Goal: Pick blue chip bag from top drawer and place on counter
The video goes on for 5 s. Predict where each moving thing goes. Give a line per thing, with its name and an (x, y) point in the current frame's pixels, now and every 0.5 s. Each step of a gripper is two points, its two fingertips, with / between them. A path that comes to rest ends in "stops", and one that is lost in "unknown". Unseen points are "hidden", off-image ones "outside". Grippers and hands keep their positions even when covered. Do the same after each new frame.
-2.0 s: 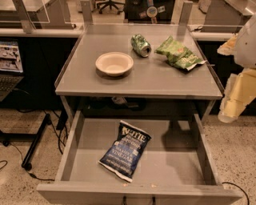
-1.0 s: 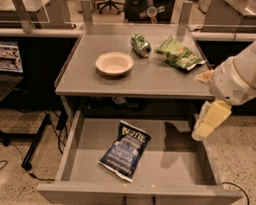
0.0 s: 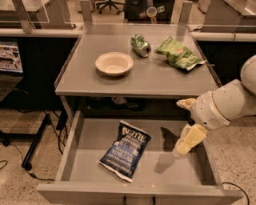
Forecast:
blue chip bag: (126, 151) (126, 151) (126, 151) (126, 151) (126, 151) (126, 151) (126, 151) (125, 149) (124, 147) (124, 145) (128, 143)
robot gripper: (176, 154)/(178, 103) (166, 158)/(173, 110) (154, 158)/(165, 115) (146, 157)/(159, 118) (138, 157)/(154, 120) (133, 158)/(149, 125) (129, 159)/(146, 127) (129, 154)/(144, 130) (129, 149)/(140, 135) (129, 147)/(139, 135) (133, 145)/(143, 135)

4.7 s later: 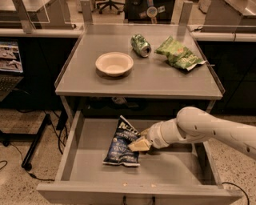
blue chip bag: (124, 144) (130, 142) (136, 139) (141, 135) (145, 126) (145, 119) (148, 98) (152, 81) (154, 74) (155, 64) (156, 57)
robot gripper: (129, 147)/(138, 136) (136, 145)/(146, 135) (143, 143)/(153, 133) (149, 139)/(159, 130) (153, 131)/(164, 122) (153, 123)/(163, 114) (156, 101)/(166, 93) (159, 84)/(169, 76) (160, 78)/(171, 70) (161, 69)/(172, 62) (161, 62)/(172, 56)

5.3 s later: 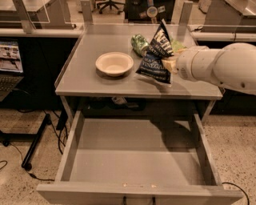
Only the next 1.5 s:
blue chip bag: (157, 56) (159, 60) (160, 61) (161, 61)
robot gripper: (162, 60)/(172, 56) (164, 63)/(173, 58) (164, 63)/(174, 58) (157, 69)/(176, 52)

